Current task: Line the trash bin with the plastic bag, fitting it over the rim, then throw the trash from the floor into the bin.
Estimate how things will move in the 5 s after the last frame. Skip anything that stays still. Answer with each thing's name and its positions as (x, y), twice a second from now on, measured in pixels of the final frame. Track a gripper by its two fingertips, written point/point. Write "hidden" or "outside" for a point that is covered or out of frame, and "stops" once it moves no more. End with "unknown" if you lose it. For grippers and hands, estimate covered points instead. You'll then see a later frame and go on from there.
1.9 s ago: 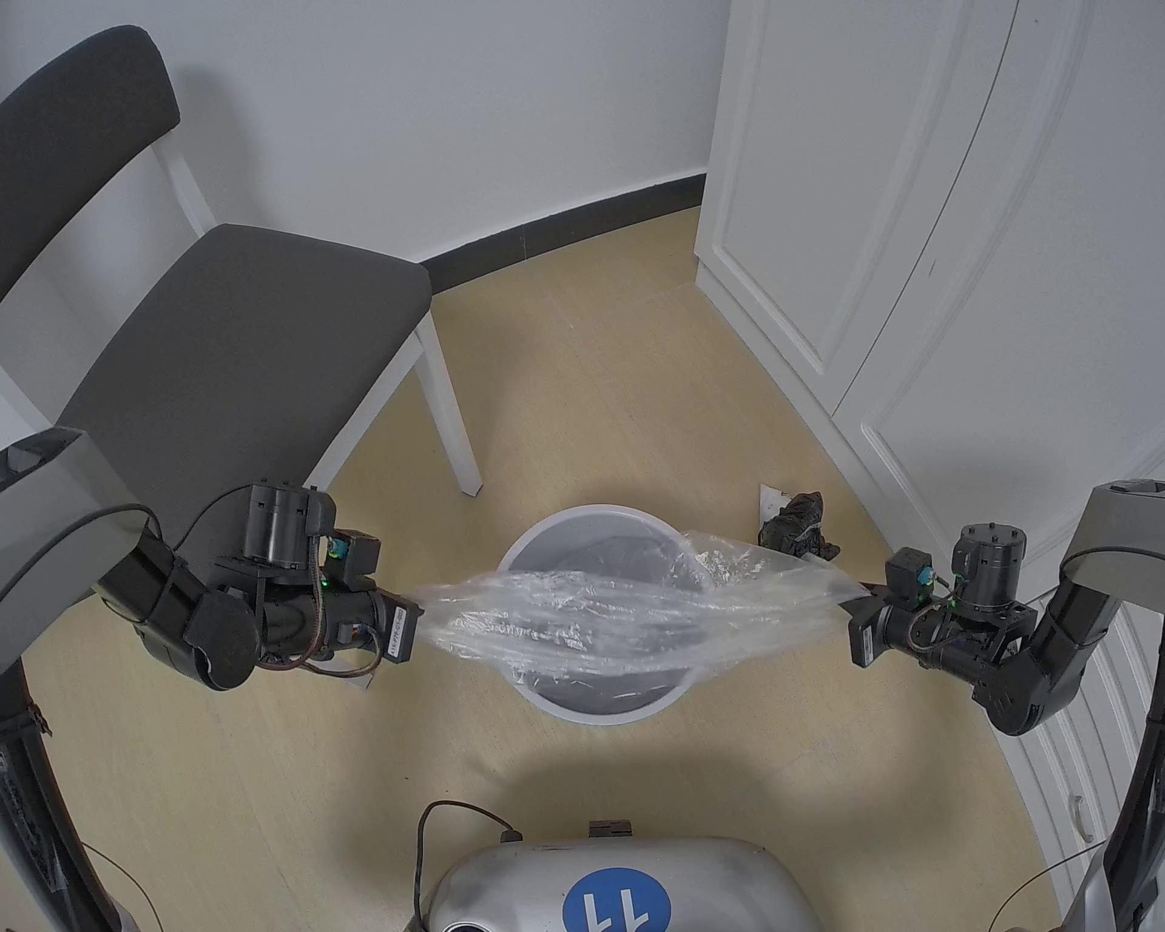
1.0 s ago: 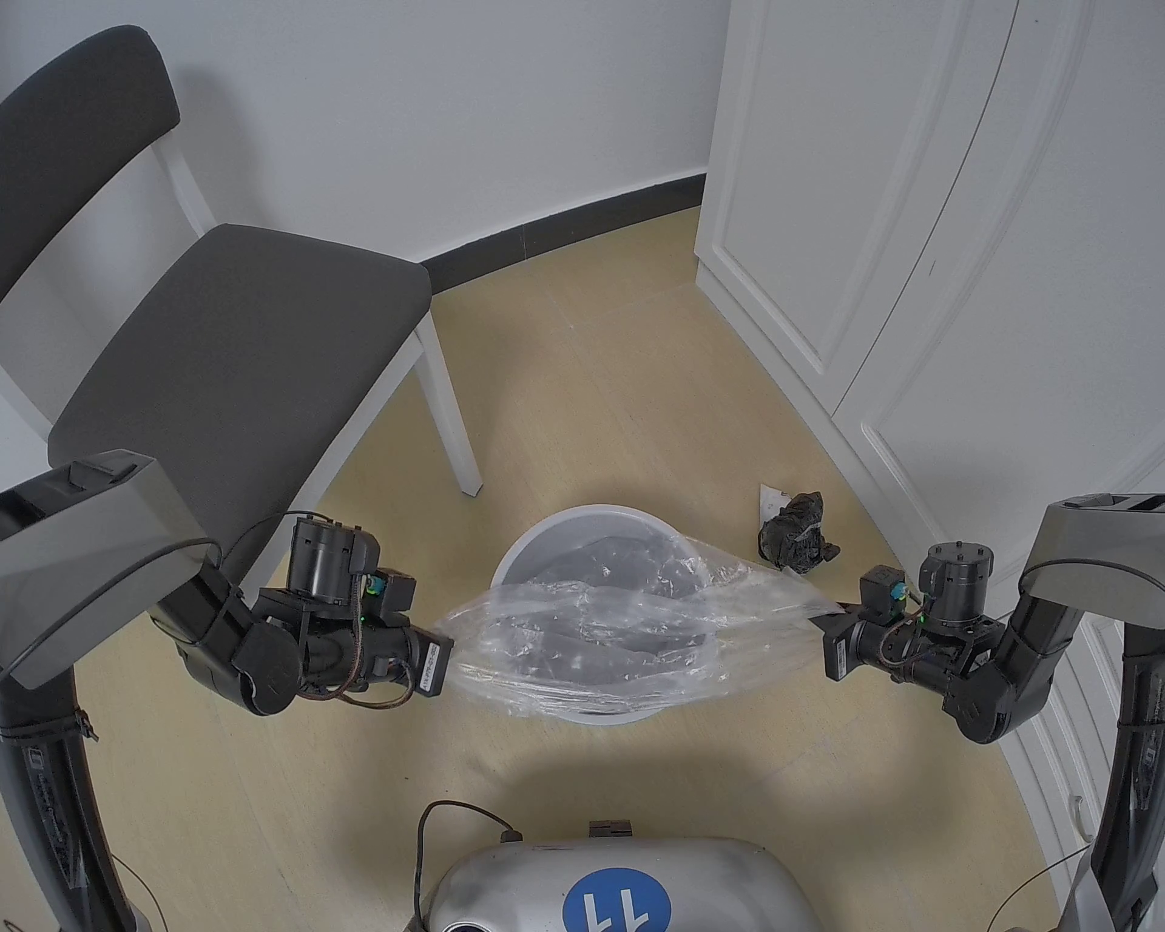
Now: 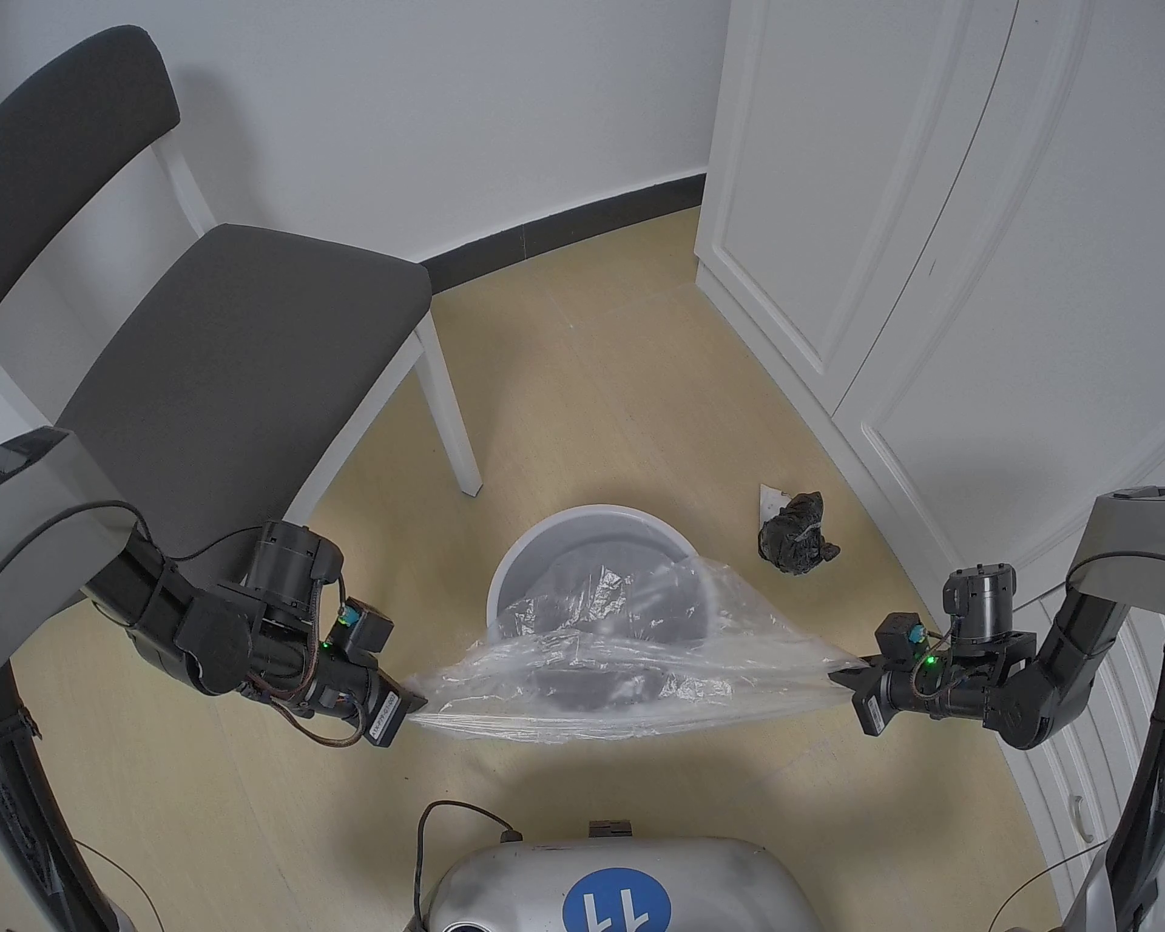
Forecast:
robot's left gripper: (420, 700)/(424, 702) (418, 712)/(422, 715) (427, 704)/(430, 707) (453, 636)/(457, 638) (459, 608)/(463, 609) (464, 629)/(468, 631) (452, 618)/(457, 620) (445, 617)/(449, 618) (438, 617)/(441, 619) (431, 610)/(435, 611) (442, 605)/(446, 607)
robot's right gripper: (833, 670)/(835, 667) (841, 669)/(844, 665) (823, 681)/(826, 677) (805, 642)/(808, 639) (780, 640)/(784, 637) (776, 658)/(780, 655) (756, 682)/(803, 623) (814, 678)/(834, 625) (824, 683)/(839, 638) (829, 675)/(842, 632) (773, 639)/(808, 587)

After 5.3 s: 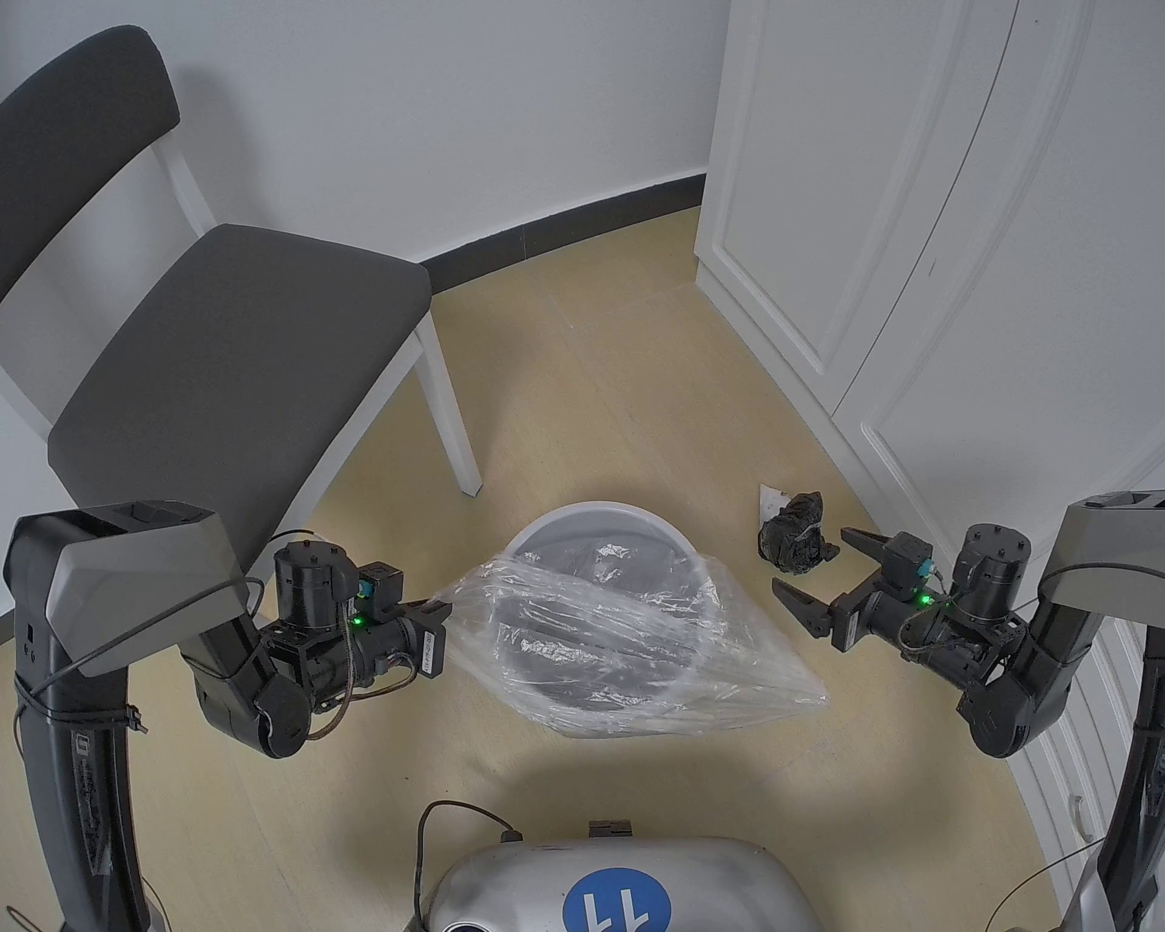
robot's left gripper: (445, 602)/(449, 604) (431, 602)/(461, 615) (403, 598)/(475, 631) (398, 596)/(470, 628) (395, 593)/(467, 625) (396, 594)/(468, 626) (375, 569)/(449, 599) (378, 580)/(451, 610) (353, 573)/(424, 609) (361, 586)/(430, 629) (368, 585)/(442, 634)
robot's right gripper: (777, 582)/(842, 534) (633, 654)/(711, 577) (573, 710)/(629, 617) (588, 699)/(640, 615) (601, 603)/(604, 599) (606, 638)/(609, 634) (583, 730)/(586, 725) (576, 746)/(578, 742) (570, 750)/(572, 745) (543, 787)/(583, 697) (533, 770)/(579, 668)

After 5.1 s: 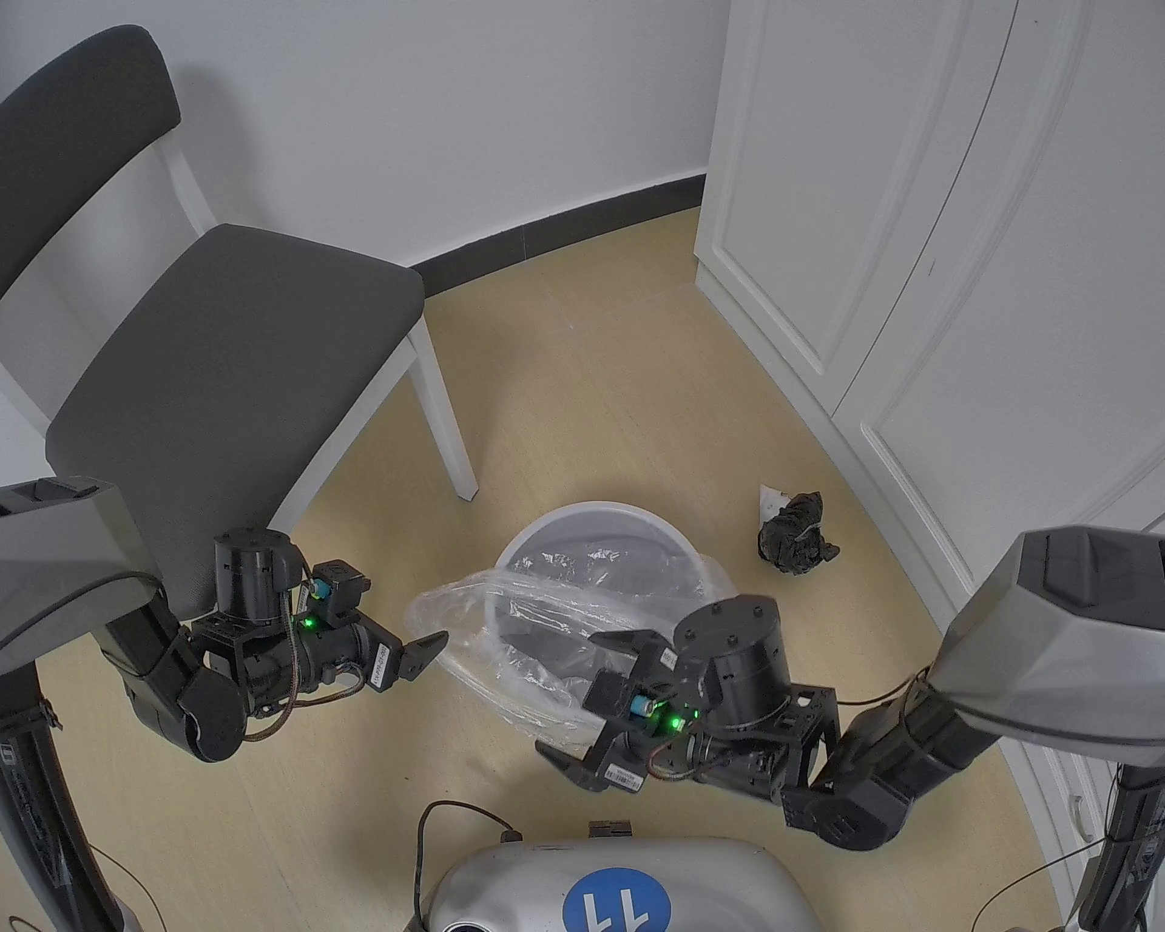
clear plastic bag: (610, 654) (608, 654) (605, 650) (601, 641) (597, 633) (593, 630) (590, 634) (588, 637) (586, 637) (586, 624) (586, 607)
robot's left gripper: (369, 584)/(443, 633) (370, 581)/(444, 630) (369, 578)/(444, 628) (369, 571)/(445, 621) (375, 572)/(450, 624) (375, 571)/(451, 622) (381, 579)/(457, 630) (383, 583)/(458, 634) (384, 579)/(459, 630) (390, 575)/(466, 626) (395, 570)/(472, 620)
robot's right gripper: (542, 742)/(593, 642) (599, 666)/(649, 580) (609, 649)/(637, 603) (610, 588)/(613, 584) (616, 511)/(619, 507) (567, 553)/(571, 549) (557, 590)/(561, 586) (558, 593)/(561, 590) (551, 582)/(554, 580) (568, 532)/(572, 530) (582, 485)/(586, 482)

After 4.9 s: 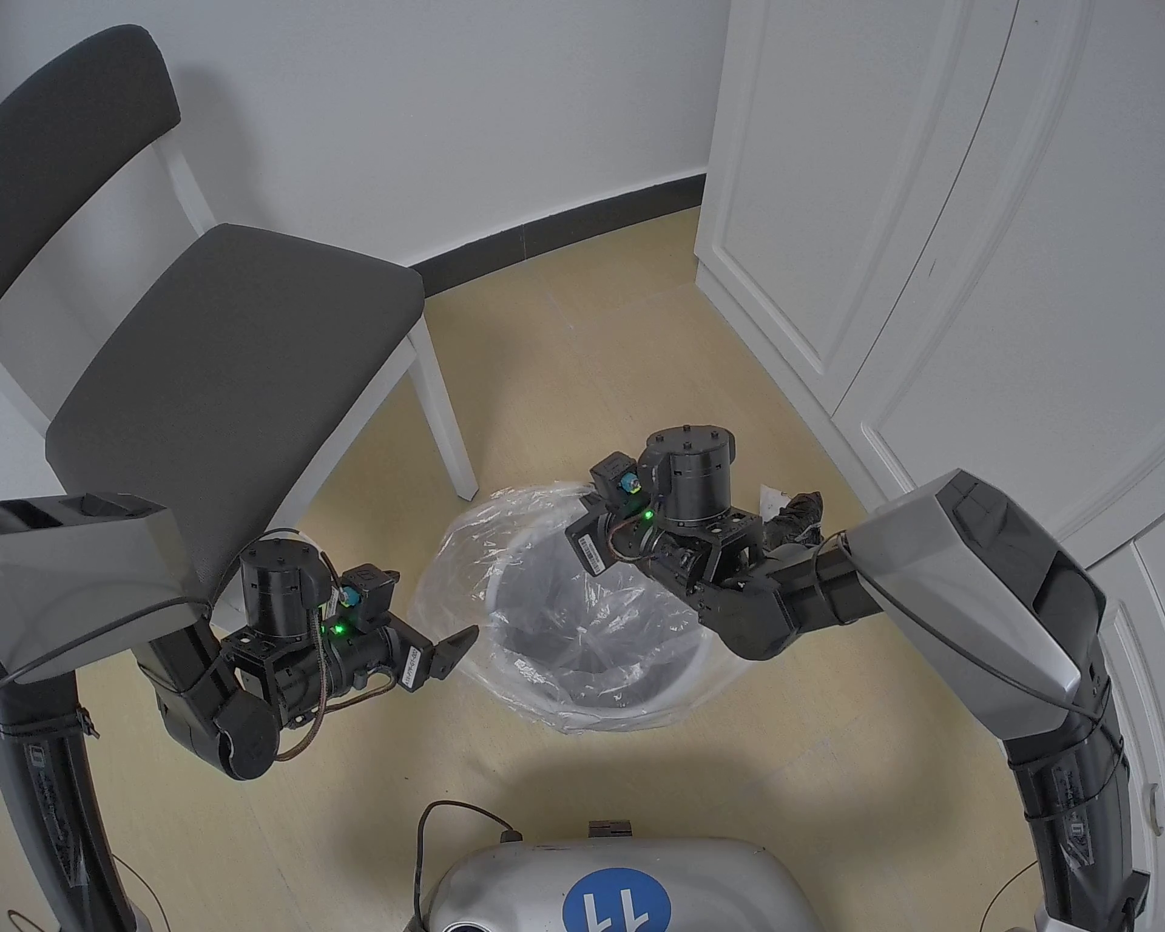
robot's left gripper: (397, 576)/(472, 627) (398, 571)/(476, 620) (402, 566)/(480, 615) (409, 558)/(490, 601) (413, 546)/(496, 584) (403, 531)/(489, 564) (401, 526)/(486, 557) (396, 522)/(482, 548) (405, 501)/(493, 516) (414, 497)/(501, 506) (414, 499)/(497, 504)
robot's right gripper: (582, 491)/(587, 488) (584, 473)/(593, 465) (547, 524)/(613, 459) (554, 566)/(620, 494) (613, 592)/(679, 518) (683, 572)/(768, 530) (662, 590)/(749, 551) (679, 569)/(761, 538) (698, 519)/(779, 500) (700, 506)/(778, 496) (690, 514)/(764, 507)

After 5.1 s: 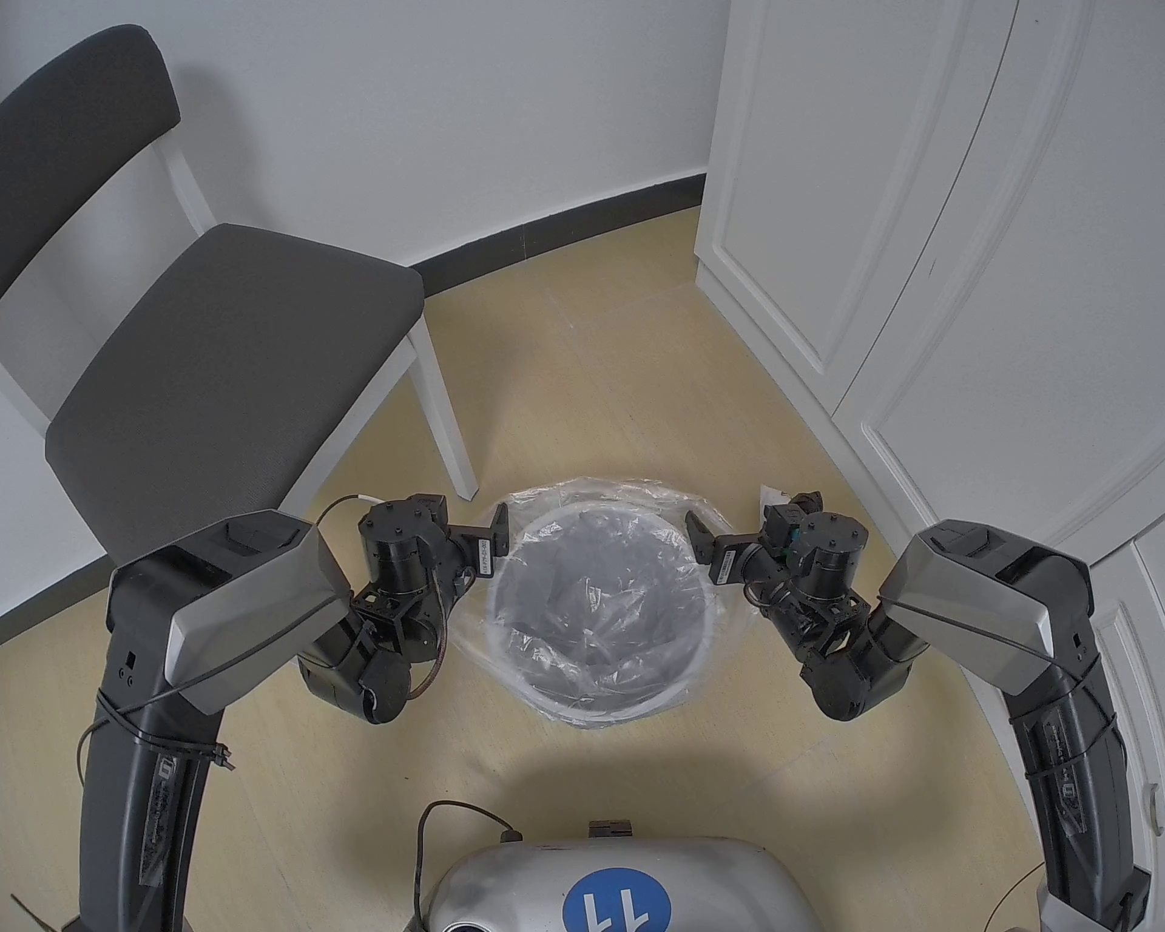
robot's left gripper: (415, 500)/(499, 506) (413, 511)/(494, 517) (399, 528)/(479, 529) (394, 533)/(473, 535) (386, 531)/(463, 531) (381, 523)/(462, 523) (387, 513)/(471, 514) (421, 524)/(515, 534) (448, 539)/(544, 577) (445, 538)/(538, 584) (477, 575)/(563, 625)
robot's right gripper: (693, 514)/(766, 508) (696, 521)/(766, 519) (705, 520)/(767, 535) (705, 530)/(763, 550) (695, 535)/(753, 556) (712, 529)/(777, 545) (731, 547)/(797, 557) (732, 576)/(796, 585) (747, 587)/(814, 586) (758, 630)/(832, 597) (769, 631)/(843, 588)

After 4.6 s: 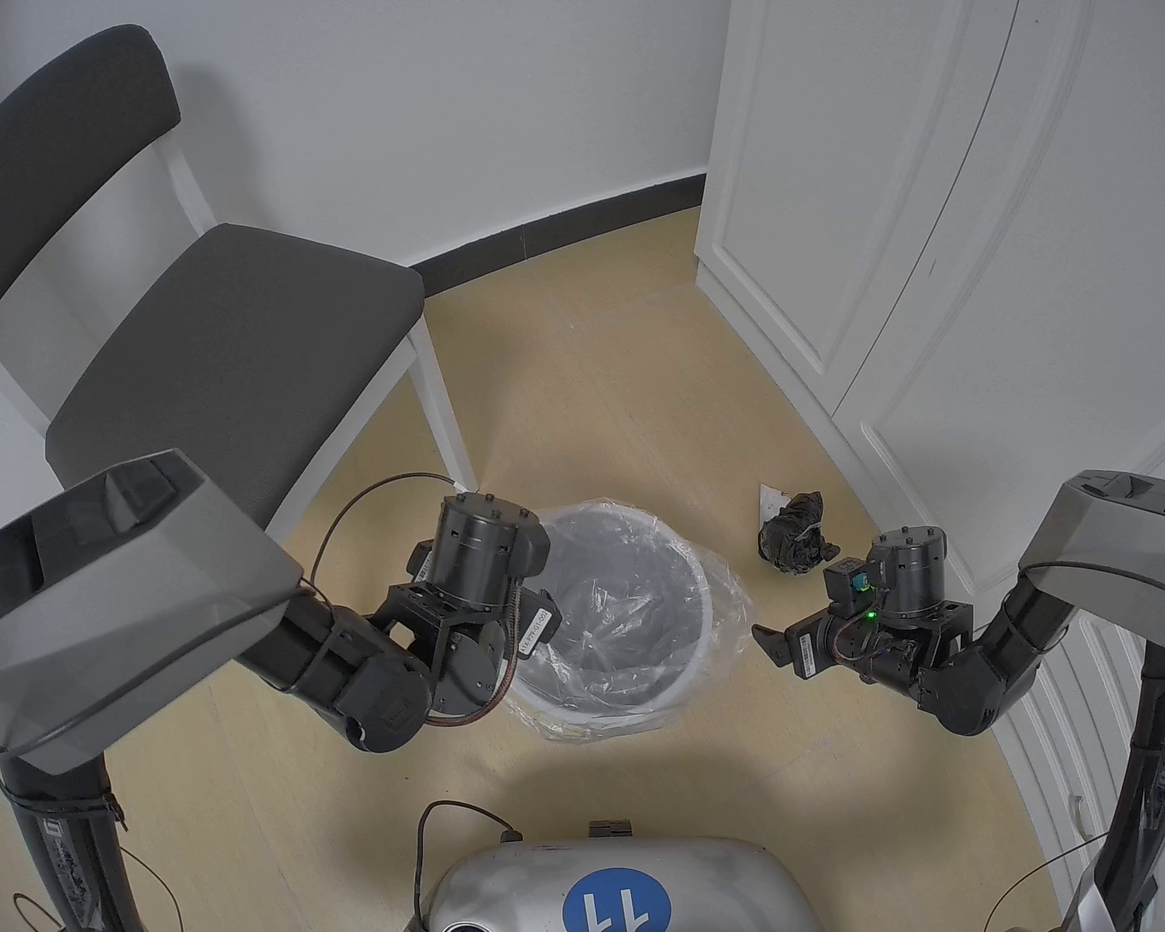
robot's left gripper: (448, 544)/(540, 592) (475, 585)/(560, 634) (463, 615)/(560, 651) (447, 659)/(542, 695) (437, 698)/(527, 730) (442, 692)/(528, 716) (406, 707)/(498, 730) (373, 684)/(468, 697) (379, 658)/(465, 665) (391, 656)/(473, 662) (400, 657)/(481, 666)
robot's right gripper: (760, 627)/(833, 590) (770, 629)/(844, 587) (770, 627)/(844, 583) (769, 624)/(844, 580) (770, 625)/(845, 582) (766, 626)/(840, 582) (764, 629)/(839, 585) (764, 636)/(837, 594) (772, 617)/(843, 585) (731, 597)/(798, 590) (719, 619)/(784, 615)

